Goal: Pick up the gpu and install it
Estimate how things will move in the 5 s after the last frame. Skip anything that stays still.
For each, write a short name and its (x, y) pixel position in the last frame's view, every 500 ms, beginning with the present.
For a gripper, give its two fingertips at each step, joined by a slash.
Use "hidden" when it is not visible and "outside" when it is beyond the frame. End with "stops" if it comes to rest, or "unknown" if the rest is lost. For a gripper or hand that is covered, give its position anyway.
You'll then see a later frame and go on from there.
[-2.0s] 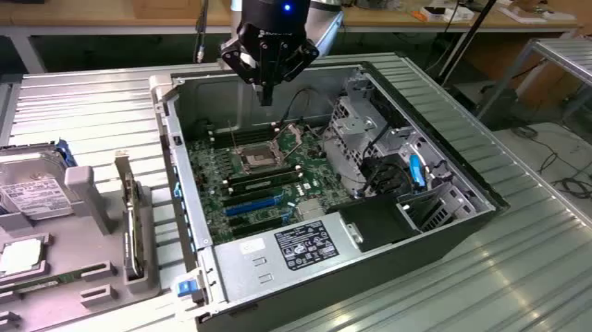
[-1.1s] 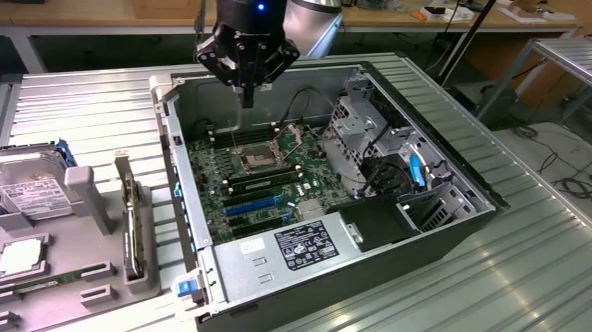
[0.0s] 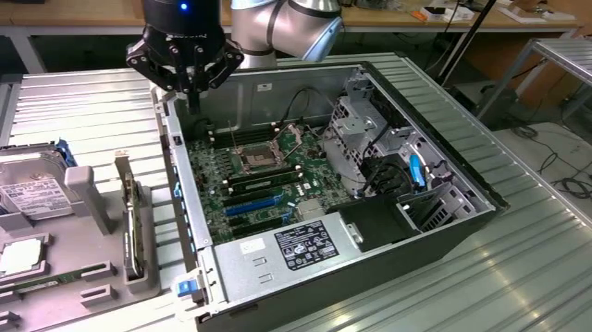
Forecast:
gripper: (195, 109)/(194, 109) (175, 112)/(174, 112) (140, 116)/(140, 116) (123, 119)/(122, 119) (119, 119)/(118, 119) (119, 119)/(118, 119) (123, 119)/(113, 120) (135, 117)/(100, 120) (137, 131)/(100, 135) (134, 142)/(96, 146) (135, 147)/(98, 151)

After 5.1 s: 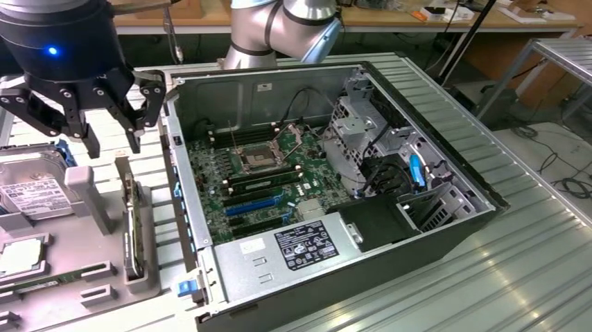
gripper: (135, 148)/(98, 153) (133, 159)/(97, 164) (130, 165)/(95, 170) (131, 172)/(97, 177) (133, 179)/(99, 184) (135, 185)/(101, 191) (135, 188)/(102, 194) (137, 195)/(104, 201) (139, 203)/(106, 210) (141, 211)/(108, 218) (141, 215)/(110, 222)

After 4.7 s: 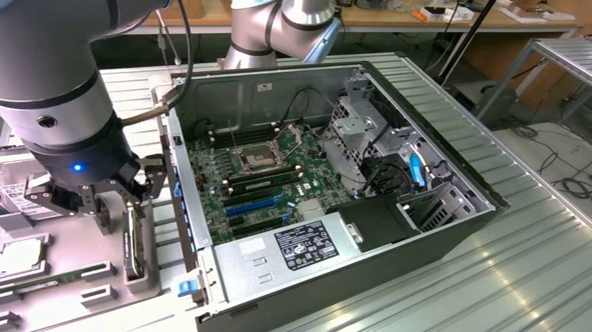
gripper: (141, 212)/(109, 220) (142, 218)/(111, 225) (143, 224)/(113, 232) (145, 229)/(114, 236) (145, 230)/(115, 237) (145, 230)/(115, 238) (145, 231)/(115, 238) (143, 231)/(118, 238) (140, 232)/(122, 237) stops

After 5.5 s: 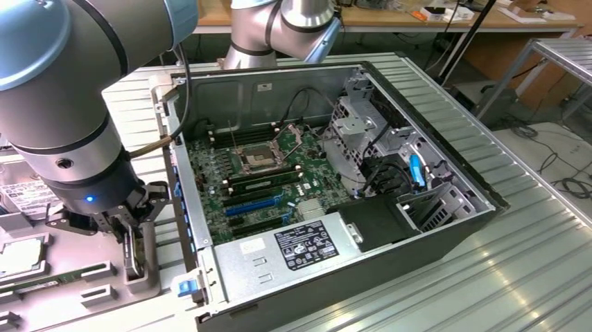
graphics card: (131, 224) (129, 221) (127, 217) (126, 216) (124, 213) (124, 213) (124, 213) (123, 212) (122, 209) (120, 207) (118, 204)
gripper: (137, 233)/(124, 236) (136, 230)/(123, 234) (134, 226)/(120, 229) (133, 224)/(119, 227) (131, 221)/(117, 224) (131, 221)/(117, 224) (131, 221)/(117, 224) (130, 219)/(116, 222) (129, 216)/(114, 219) (127, 213)/(112, 216) (126, 210)/(111, 213)

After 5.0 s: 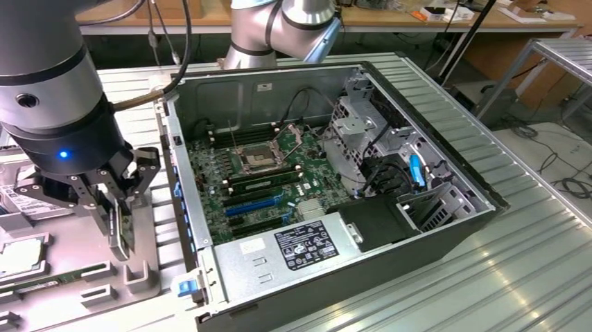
graphics card: (118, 204) (117, 202) (117, 201) (115, 198) (114, 196) (113, 194) (112, 193) (112, 193) stops
gripper: (126, 210)/(111, 213) (125, 208)/(110, 211) (124, 205)/(109, 209) (122, 202)/(107, 206) (121, 200)/(105, 203) (119, 196)/(103, 199) (119, 194)/(103, 197) stops

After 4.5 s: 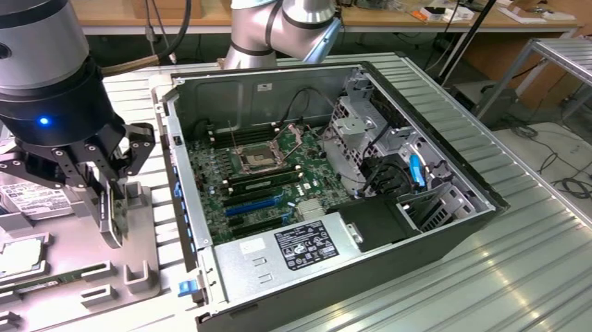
graphics card: (111, 192) (109, 189) (108, 187) (106, 185) (105, 183) stops
gripper: (118, 193)/(102, 196) (117, 190)/(100, 193) (115, 187)/(99, 190) (114, 184)/(97, 187) (113, 182)/(96, 185) stops

